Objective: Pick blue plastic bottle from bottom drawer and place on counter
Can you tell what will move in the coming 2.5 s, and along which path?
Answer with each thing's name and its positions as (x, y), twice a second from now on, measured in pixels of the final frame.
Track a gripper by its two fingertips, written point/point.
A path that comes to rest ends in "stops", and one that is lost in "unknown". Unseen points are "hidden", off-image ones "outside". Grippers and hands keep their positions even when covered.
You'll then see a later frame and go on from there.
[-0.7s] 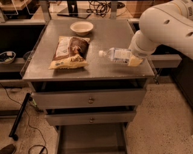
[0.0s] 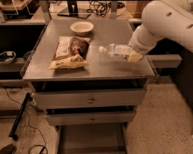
clear plastic bottle with blue label: (122, 51) (119, 51) (118, 52) (116, 55) (115, 56) (115, 57)
robot gripper: (131, 61)/(128, 50) (128, 59)/(125, 48) (126, 60)/(123, 48) (124, 63)/(121, 50) (123, 64)/(120, 51) (123, 65)/(120, 51)

